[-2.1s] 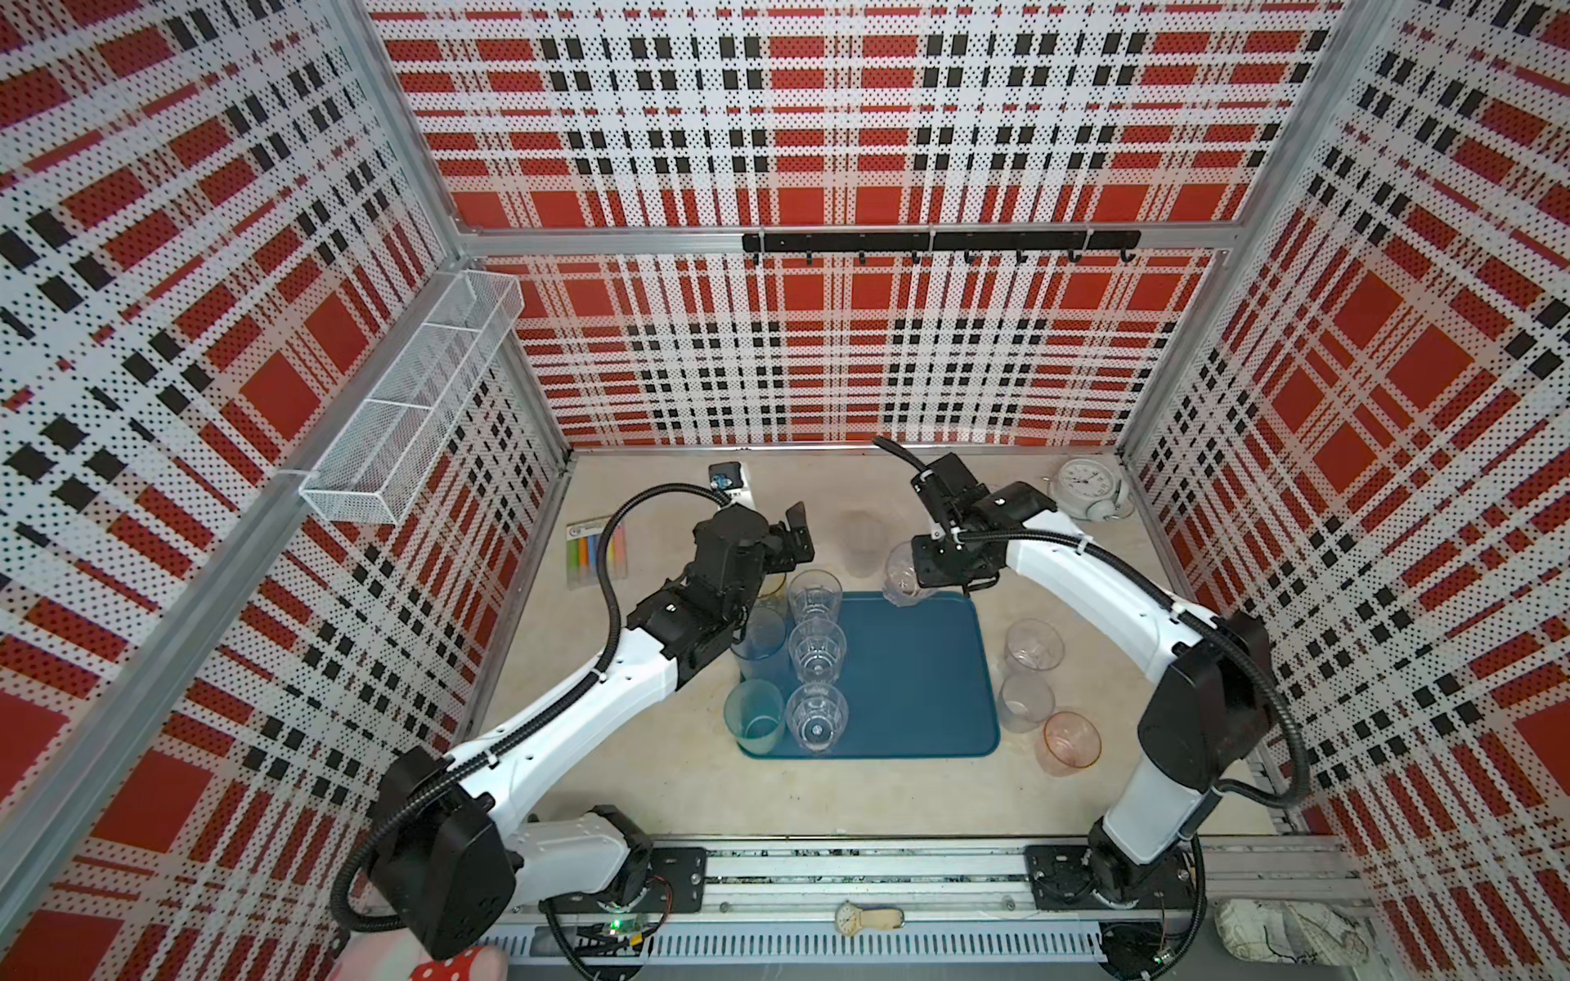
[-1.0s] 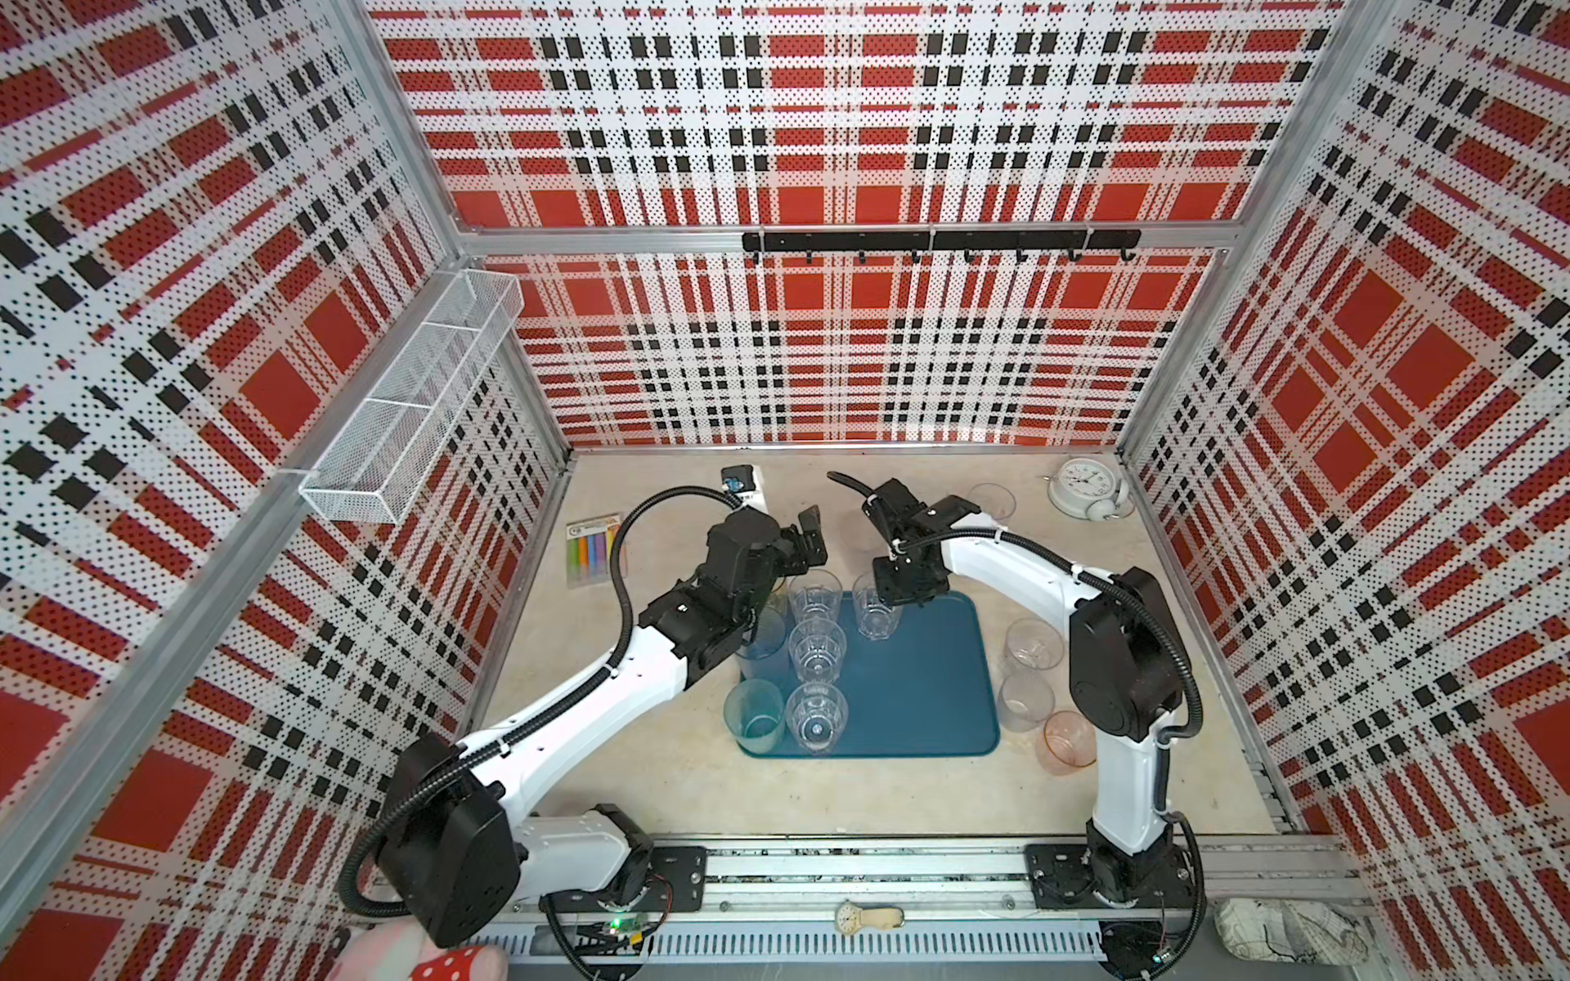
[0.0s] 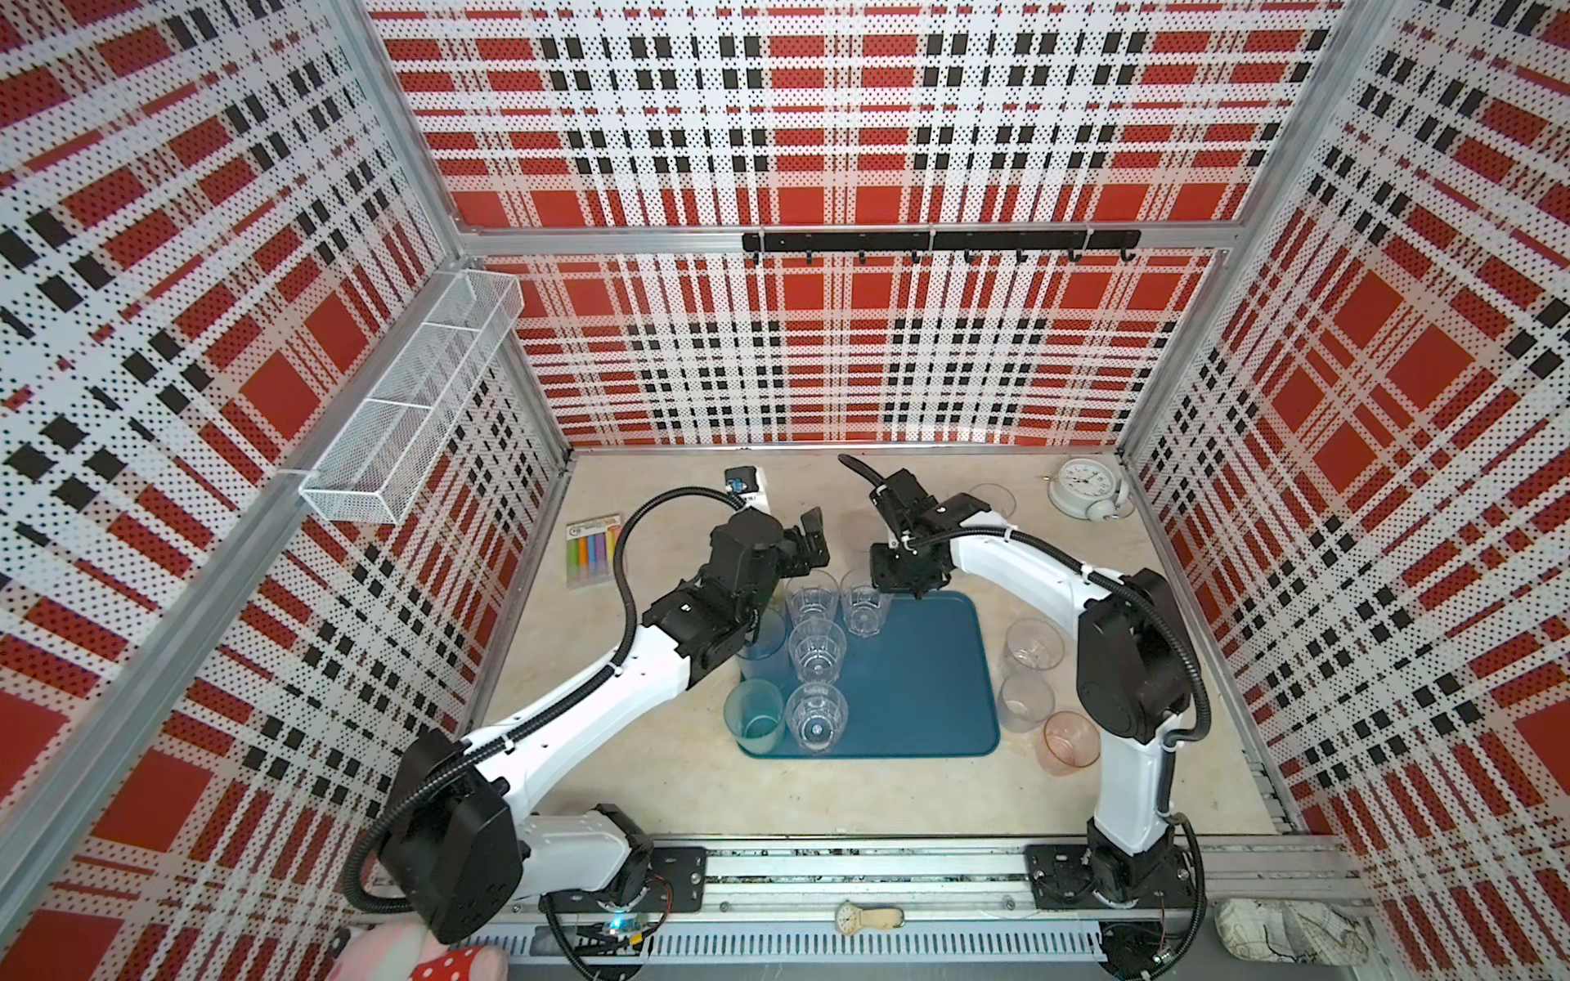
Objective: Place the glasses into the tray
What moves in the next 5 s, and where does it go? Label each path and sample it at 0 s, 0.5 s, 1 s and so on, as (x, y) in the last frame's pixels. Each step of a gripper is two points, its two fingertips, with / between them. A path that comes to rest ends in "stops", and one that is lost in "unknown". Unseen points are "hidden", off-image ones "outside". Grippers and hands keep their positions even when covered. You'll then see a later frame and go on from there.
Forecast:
clear faceted glass: (989, 513) (989, 513) (989, 513) (989, 513) (989, 514) (987, 516) (987, 519) (976, 538) (942, 588) (913, 630) (896, 637)
robot's left gripper: (757, 521)/(820, 514) (824, 543)/(887, 546) (860, 557)/(923, 567) (826, 536)/(893, 539) (826, 539)/(891, 543) (830, 545)/(895, 550) (832, 546)/(897, 552) (826, 543)/(891, 548) (790, 533)/(856, 531) stops
robot's right gripper: (880, 583)/(896, 583) (940, 533)/(967, 543) (1000, 521)/(1031, 547) (1003, 500)/(1026, 525) (996, 516)/(1012, 533) (1001, 524)/(1007, 529) (1011, 536)/(1014, 539) (1012, 530)/(1016, 532) (951, 605)/(956, 605) (937, 633)/(941, 633) (924, 642)/(929, 642)

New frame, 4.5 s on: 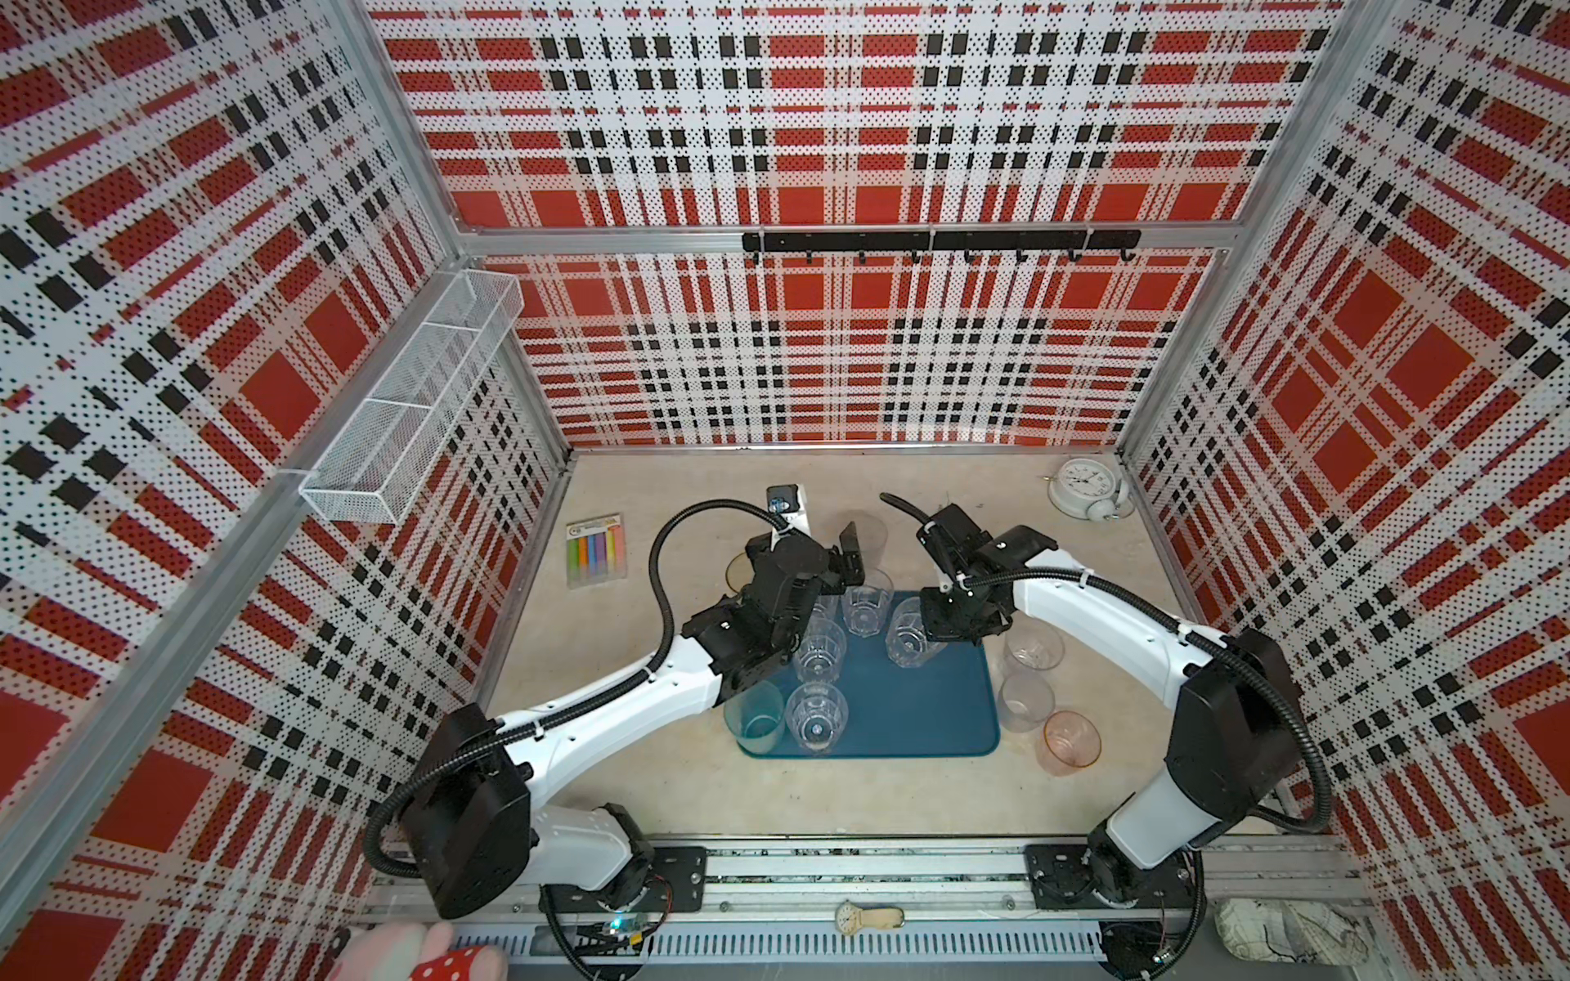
clear faceted glass: (913, 630) (896, 637) (879, 643) stops
robot's left gripper: (787, 531)/(853, 528) (787, 532)/(852, 528) (787, 533)/(852, 529) (786, 537)/(851, 533) (786, 537)/(851, 533) (786, 533)/(851, 529) (785, 532)/(851, 531) (856, 554)/(921, 569) stops
robot's right gripper: (937, 633)/(941, 633) (924, 642)/(929, 641) (899, 639)/(904, 638) (886, 638)/(895, 638) (877, 633)/(897, 633) (900, 602)/(925, 603) (926, 595)/(956, 599) (1018, 610)/(1056, 624) (1056, 639)/(1092, 659) (1047, 648)/(1066, 660) (1028, 639)/(1037, 645)

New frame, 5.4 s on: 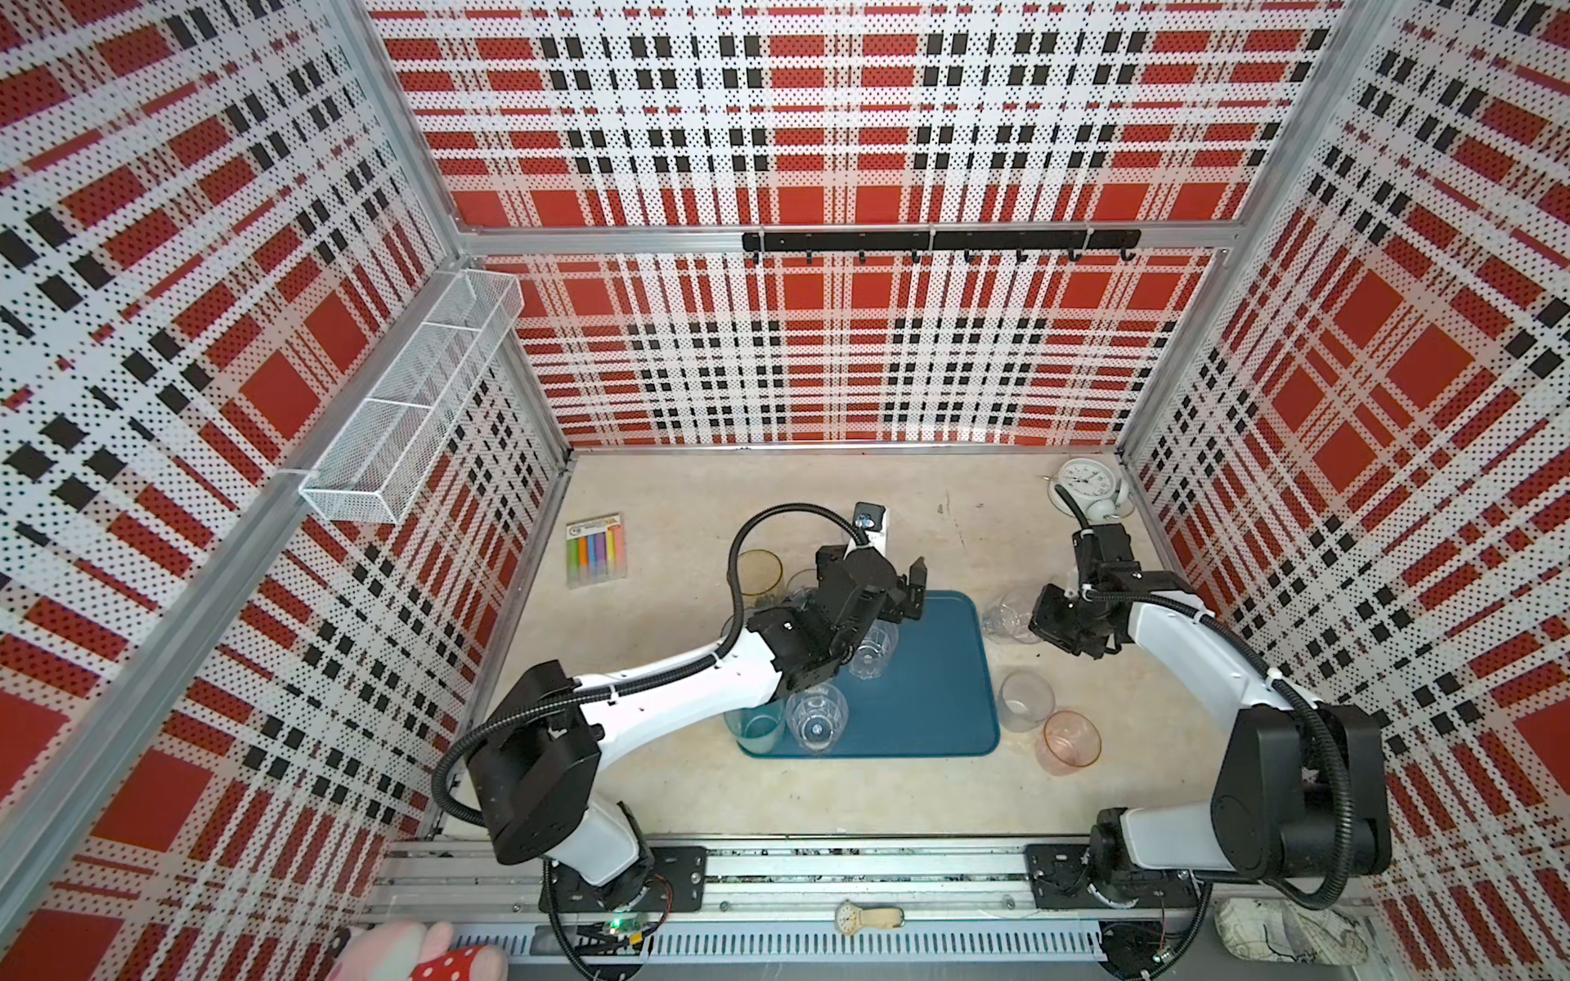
clear faceted glass: (1011, 618) (987, 617) (929, 666) (895, 706) (883, 716) stops
frosted glass: hidden hidden (861, 542) (861, 542) (861, 542) (861, 542) (861, 542) (861, 542) (861, 542) hidden (941, 545)
robot's left gripper: (857, 549)/(922, 563) (833, 546)/(900, 557) (760, 554)/(828, 556) (751, 553)/(819, 553) (749, 550)/(816, 549) (762, 550)/(828, 551) (839, 555)/(905, 567) (827, 553)/(894, 559) (832, 556)/(899, 562) (878, 565)/(938, 580) (886, 554)/(941, 568)
robot's right gripper: (1035, 631)/(1039, 633) (1019, 604)/(1023, 605) (962, 685)/(966, 684) (921, 711)/(926, 710) (899, 721)/(912, 720) (898, 663)/(928, 663) (962, 602)/(994, 606) (890, 531)/(921, 537) (870, 543)/(889, 547) (888, 540)/(892, 541) (966, 542)/(970, 543)

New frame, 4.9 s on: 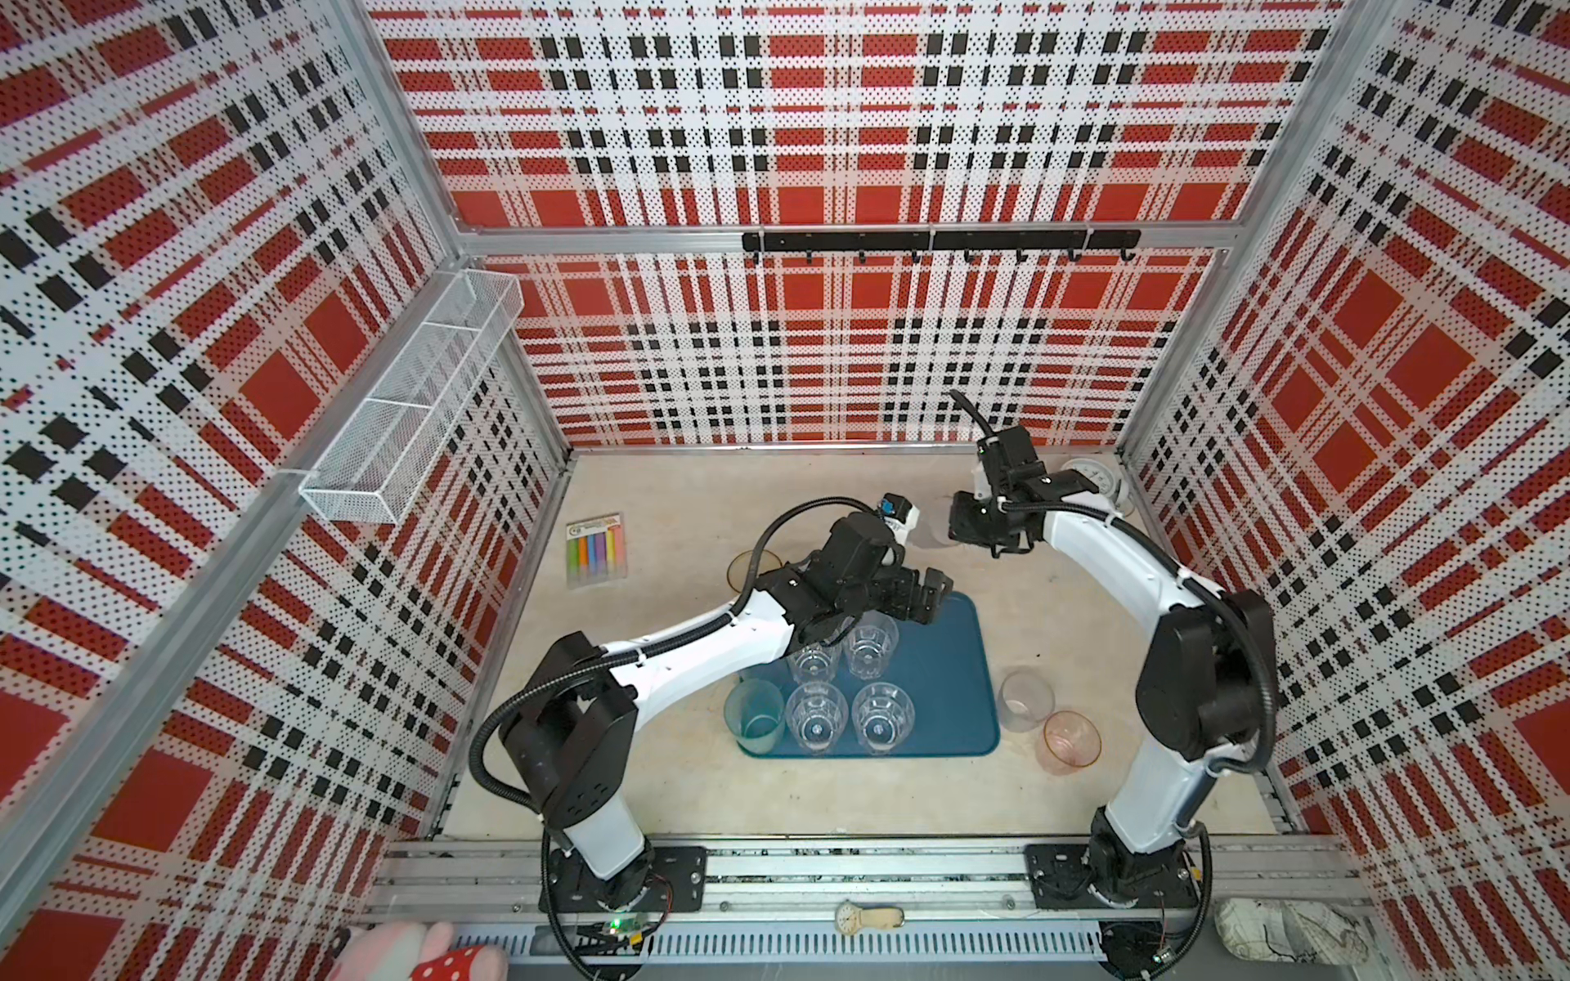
frosted glass: (935, 532) (966, 596) (946, 611) (930, 608) stops
robot's left gripper: (893, 566)/(949, 584) (878, 539)/(935, 550) (882, 549)/(940, 563) (878, 555)/(935, 570) (869, 557)/(927, 570) (867, 555)/(925, 568) (859, 555)/(919, 569) (863, 558)/(923, 575) (885, 568)/(944, 591) (905, 589)/(961, 617) (899, 597)/(954, 625)
robot's right gripper: (952, 530)/(956, 531) (989, 597)/(993, 597) (965, 609)/(969, 608) (946, 605)/(952, 604) (937, 606)/(953, 604) (933, 597)/(947, 597) (928, 586)/(959, 585) (981, 616)/(1017, 618) (1039, 657)/(1081, 664) (1053, 712)/(1084, 722) (1052, 720)/(1080, 729)

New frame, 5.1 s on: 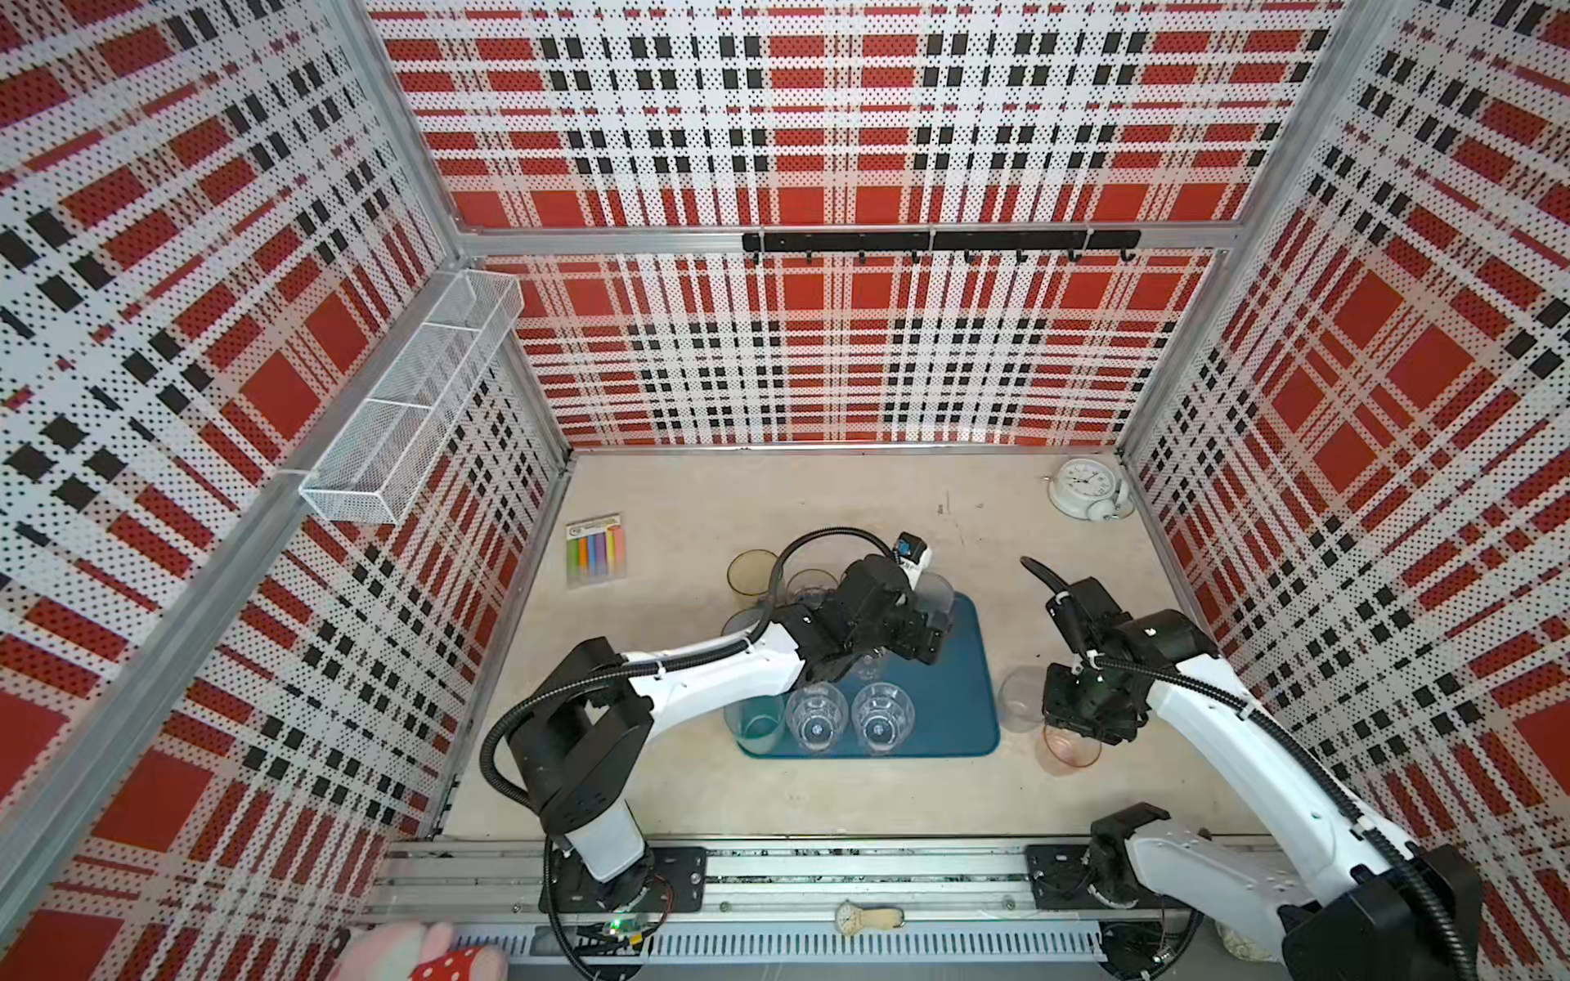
frosted glass: (1025, 701) (1025, 701) (1025, 701) (1020, 690) (1000, 660) (965, 644) (935, 652) (930, 650) (930, 650) hidden hidden
robot's left gripper: (897, 594)/(952, 622) (882, 584)/(937, 609) (881, 583)/(936, 608) (885, 585)/(941, 610) (888, 579)/(945, 604) (827, 577)/(885, 595) (823, 576)/(881, 593) (825, 578)/(883, 595) (853, 580)/(911, 604) (923, 608)/(978, 651) (921, 609)/(975, 653)
robot's right gripper: (1051, 719)/(1081, 729) (1031, 679)/(1061, 685) (1032, 686)/(1059, 689) (1032, 689)/(1043, 691) (1035, 660)/(1040, 661) (977, 641)/(982, 641) (952, 653)/(957, 652) (941, 649)/(961, 645) (978, 649)/(1005, 649) (1038, 718)/(1070, 726) (1038, 737)/(1063, 744)

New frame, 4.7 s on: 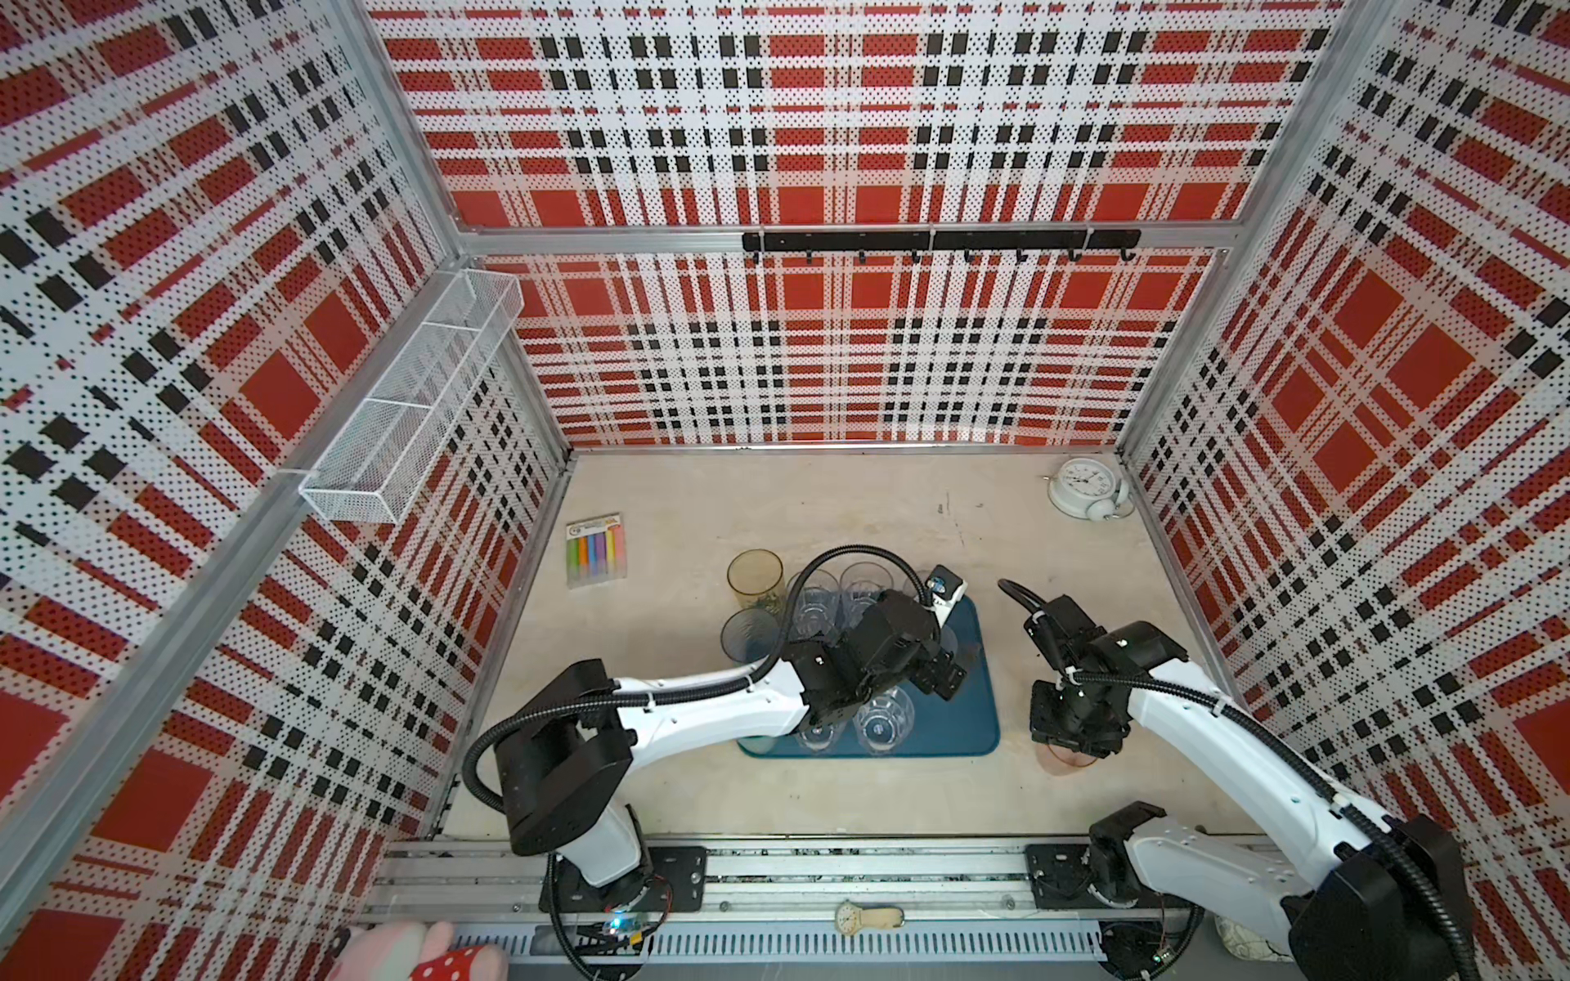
pink glass: (1067, 741) (1067, 741) (1065, 714) (1007, 715) (959, 714) stops
robot's left gripper: (922, 606)/(977, 649) (921, 611)/(974, 655) (907, 598)/(962, 639) (819, 548)/(883, 568) (801, 552)/(866, 569) (798, 553)/(863, 568) (797, 552)/(862, 567) (793, 549)/(860, 563) (741, 523)/(808, 524) (589, 534)/(651, 502) (568, 565)/(630, 527)
robot's right gripper: (1040, 736)/(1072, 744) (1038, 736)/(1053, 740) (1038, 711)/(1042, 712) (977, 707)/(981, 708) (929, 718)/(934, 718) (923, 715)/(927, 716) (916, 718)/(925, 718) (909, 697)/(929, 698) (986, 596)/(1004, 602) (1039, 541)/(1087, 568) (1067, 529)/(1127, 553)

